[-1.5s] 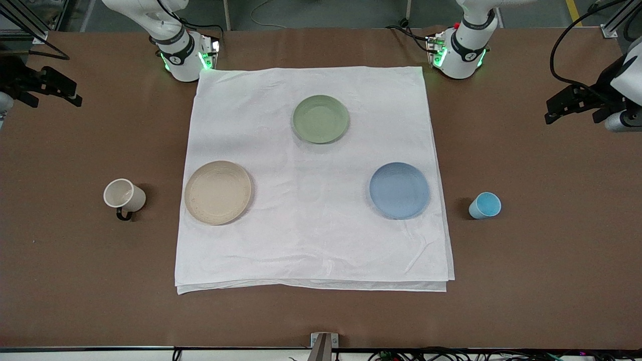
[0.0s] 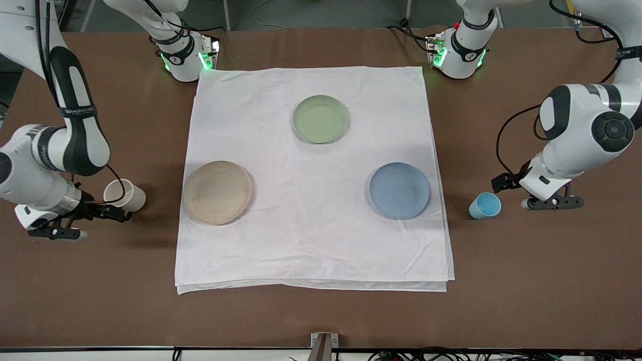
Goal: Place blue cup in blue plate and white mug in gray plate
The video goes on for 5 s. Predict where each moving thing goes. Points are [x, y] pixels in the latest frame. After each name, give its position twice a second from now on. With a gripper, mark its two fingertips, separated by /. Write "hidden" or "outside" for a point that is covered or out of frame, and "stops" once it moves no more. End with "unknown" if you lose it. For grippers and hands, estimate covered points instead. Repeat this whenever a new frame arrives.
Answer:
white mug with black handle: [124, 197] [126, 195] [131, 191] [179, 181] [214, 180] stops
blue cup: [485, 206] [485, 206] [485, 206] [473, 203] [439, 194] [413, 194] [406, 191] stops
robot's left gripper: [496, 190]/[527, 189] [490, 204]/[515, 202] [487, 209]/[499, 207] [490, 204]/[491, 204] [444, 192]/[444, 191] [422, 192]/[422, 191] [410, 191]/[419, 187] [437, 201]/[463, 189] [503, 201]/[535, 189] [542, 181]/[578, 173] [574, 151]/[617, 145]
robot's right gripper: [92, 218]/[121, 220] [117, 209]/[134, 210] [121, 207]/[126, 208] [178, 195]/[183, 196] [206, 196]/[211, 198] [198, 199]/[210, 203] [132, 185]/[164, 188] [53, 157]/[88, 159] [29, 141]/[68, 143] [46, 143]/[84, 143] [32, 115]/[72, 115]

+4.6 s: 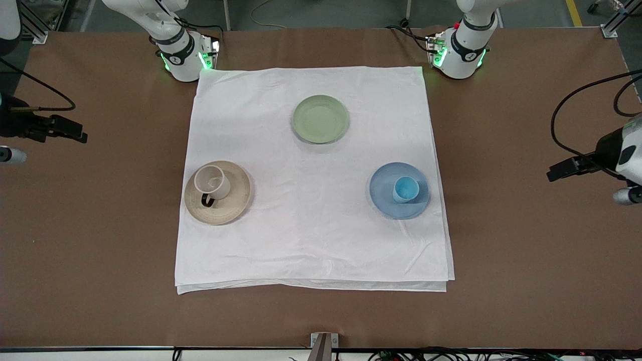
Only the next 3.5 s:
robot's left gripper: [550, 178]/[586, 170] [576, 147]/[620, 143] [569, 109]/[618, 107] [565, 109]/[612, 106] [564, 110]/[611, 107] [561, 112]/[608, 110] [557, 113]/[603, 112] [556, 111]/[601, 110]
robot's right gripper: [47, 139]/[85, 139] [29, 112]/[70, 112] stops

